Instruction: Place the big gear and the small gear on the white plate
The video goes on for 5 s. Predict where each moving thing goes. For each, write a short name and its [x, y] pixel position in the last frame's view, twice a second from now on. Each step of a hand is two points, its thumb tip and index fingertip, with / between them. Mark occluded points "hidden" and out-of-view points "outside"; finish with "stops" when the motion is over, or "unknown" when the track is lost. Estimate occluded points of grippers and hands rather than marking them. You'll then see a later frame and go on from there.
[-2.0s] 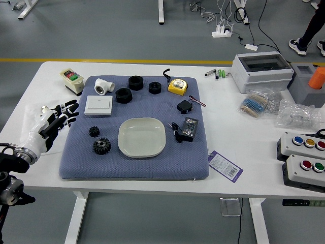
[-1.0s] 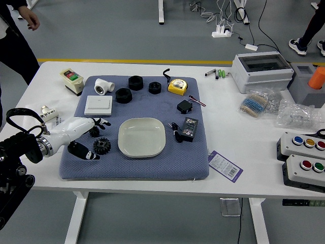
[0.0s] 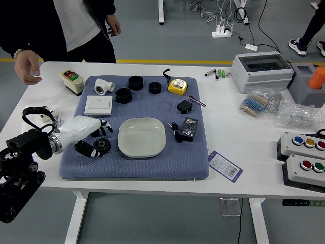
big black gear: [102, 146] [102, 145] [103, 145] [103, 144] [102, 140] [106, 135] [121, 131] [141, 133] [142, 136] [145, 142] [145, 142]
white and black robot hand: [100, 154]/[112, 131] [100, 154]/[111, 133] [101, 153]/[110, 134] [102, 153]/[110, 136] [101, 148]/[108, 131] [105, 144]/[112, 127] [119, 140]/[128, 123] [140, 141]/[148, 125] [142, 143]/[149, 127] [144, 142]/[152, 118] [118, 135]/[123, 110]
human hand, with bracelet on the left: [38, 74]/[41, 80] [56, 91]/[56, 97] [74, 108]/[72, 114] [91, 124]/[88, 131] [90, 123]/[86, 129] [87, 119]/[83, 125] [65, 82]/[64, 87] outside outside outside outside
human hand on the right: [115, 33]/[118, 35] [124, 33]/[126, 34] [132, 33]/[135, 34] [141, 34]/[144, 34] [139, 32]/[141, 33] [139, 31]/[141, 32] [137, 27]/[138, 29] [126, 15]/[126, 18] outside outside outside

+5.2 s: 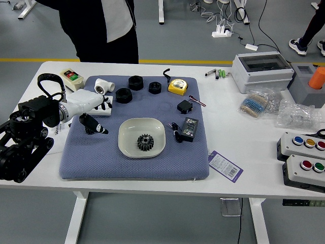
small black gear: [90, 129] [90, 129] [90, 129] [90, 129] [90, 129] [90, 129] [90, 129] [98, 125] [123, 121] [131, 126] [131, 132]
white and black robot hand: [107, 132]/[111, 107] [98, 137]/[103, 116] [92, 136]/[97, 119] [90, 135]/[95, 121] [90, 136]/[95, 123] [90, 136]/[94, 124] [90, 135]/[94, 124] [97, 132]/[101, 121] [122, 128]/[127, 116] [129, 133]/[135, 117] [130, 130]/[132, 106]
human hand, with bracelet on the left: outside outside outside [94, 43]/[93, 48] [110, 33]/[108, 39] [128, 10]/[126, 18] outside [129, 5]/[128, 14] [135, 3]/[135, 11] [134, 11]/[133, 20] [118, 30]/[118, 42]

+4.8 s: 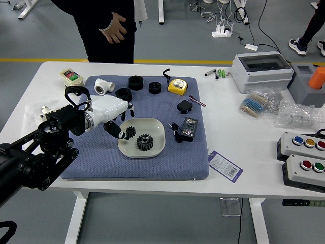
white and black robot hand: [128, 138]/[133, 116] [132, 117]/[130, 90] [88, 95]/[79, 81] [43, 102]/[50, 94] [26, 96]/[48, 99] [25, 98]/[49, 101] [29, 95]/[54, 96] [41, 97]/[60, 95] [46, 102]/[63, 101] [48, 105]/[63, 104] [47, 106]/[62, 105]
human hand, with bracelet on the left: [125, 20]/[126, 33] [108, 46]/[106, 57] [82, 56]/[79, 62] [50, 49]/[50, 54] [21, 39]/[15, 40] outside outside outside outside outside outside
human hand on the right: outside outside [142, 11]/[146, 14] [131, 30]/[135, 33] outside outside outside outside outside outside outside

